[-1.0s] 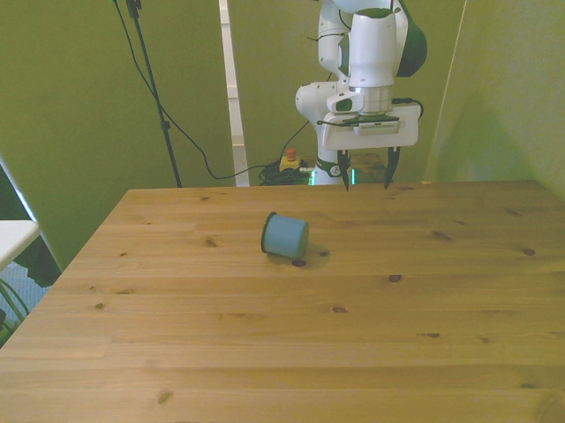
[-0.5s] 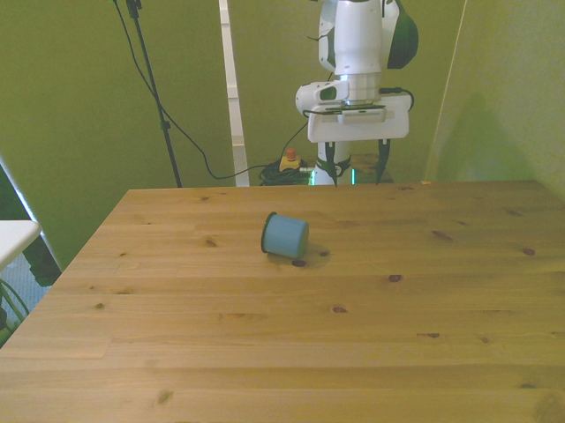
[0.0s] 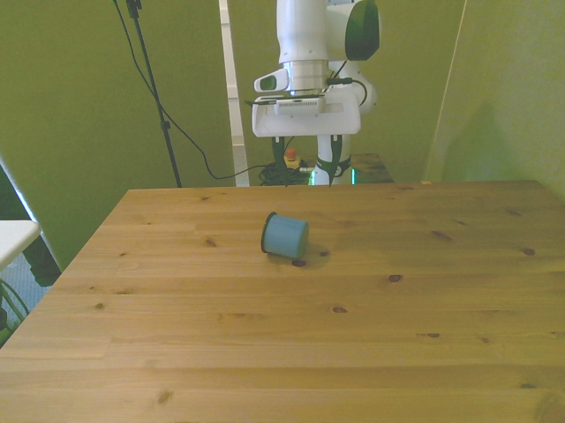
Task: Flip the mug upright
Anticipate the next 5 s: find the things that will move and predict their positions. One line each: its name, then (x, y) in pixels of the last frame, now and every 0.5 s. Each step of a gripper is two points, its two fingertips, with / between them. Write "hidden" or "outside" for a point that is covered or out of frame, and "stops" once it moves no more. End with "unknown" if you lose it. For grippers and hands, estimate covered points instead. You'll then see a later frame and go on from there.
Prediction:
gripper: (288, 183)/(328, 183) (245, 187)/(282, 185) (238, 208)/(272, 199) (245, 225)/(278, 215) (263, 232)/(291, 215) (278, 230)/(304, 207) (285, 238)/(308, 213) (290, 238)/(313, 211) (297, 236)/(313, 217) (303, 233)/(311, 224) (302, 229)/(302, 228)

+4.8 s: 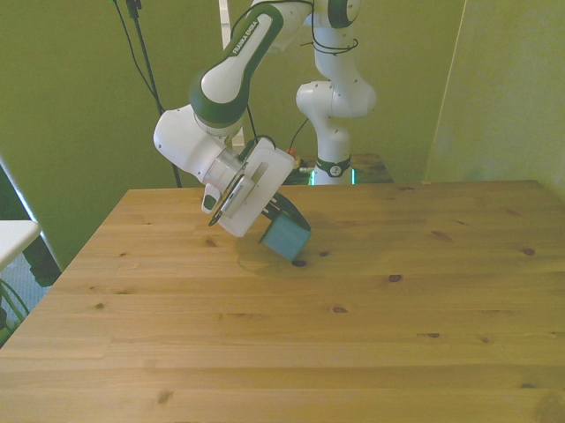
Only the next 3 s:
blue enamel mug: (286, 235) (275, 220) (293, 197) (284, 231) (275, 252) (269, 254) (267, 255)
gripper: (305, 230)/(307, 228) (298, 220)/(298, 220) (317, 203)/(317, 203) (306, 239)/(306, 239) (292, 248)/(292, 248) (288, 256)/(288, 256) (285, 251)/(291, 252)

